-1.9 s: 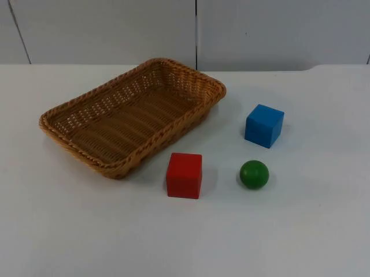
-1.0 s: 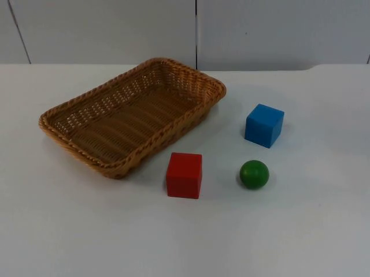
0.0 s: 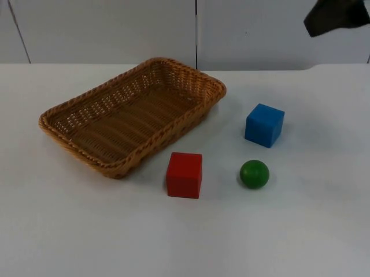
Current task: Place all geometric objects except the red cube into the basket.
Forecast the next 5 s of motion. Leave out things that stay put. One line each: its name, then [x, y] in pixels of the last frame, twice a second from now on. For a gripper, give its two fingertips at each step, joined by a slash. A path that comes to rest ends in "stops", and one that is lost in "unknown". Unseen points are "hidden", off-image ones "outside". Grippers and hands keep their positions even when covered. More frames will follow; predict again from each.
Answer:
green ball: [254, 174] [254, 174] [254, 174] [237, 122] [219, 70] [201, 18] [124, 69] [131, 104] [163, 121] [174, 114] [179, 111]
left gripper: outside outside [275, 167]/[242, 140] [254, 120]/[225, 99] [234, 73]/[207, 57] [213, 25]/[190, 16] [135, 74]/[112, 68] [143, 109]/[119, 102] [165, 121]/[109, 104] outside outside

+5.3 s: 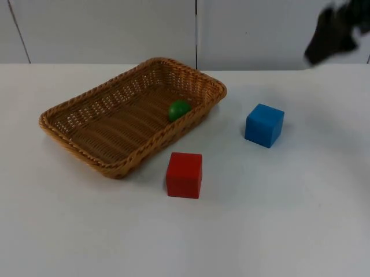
blue cube: [264, 125] [264, 125] [264, 125] [267, 100] [276, 0] hidden [129, 57] [129, 96] [125, 114] [124, 118] [124, 118]
right gripper: [312, 63]/[306, 54] [274, 120]/[279, 102] [248, 138]/[263, 113] [261, 113]/[271, 92] [273, 13]/[281, 0] outside [108, 75]/[119, 49] [111, 114]/[120, 87] [99, 60]/[85, 42] outside outside

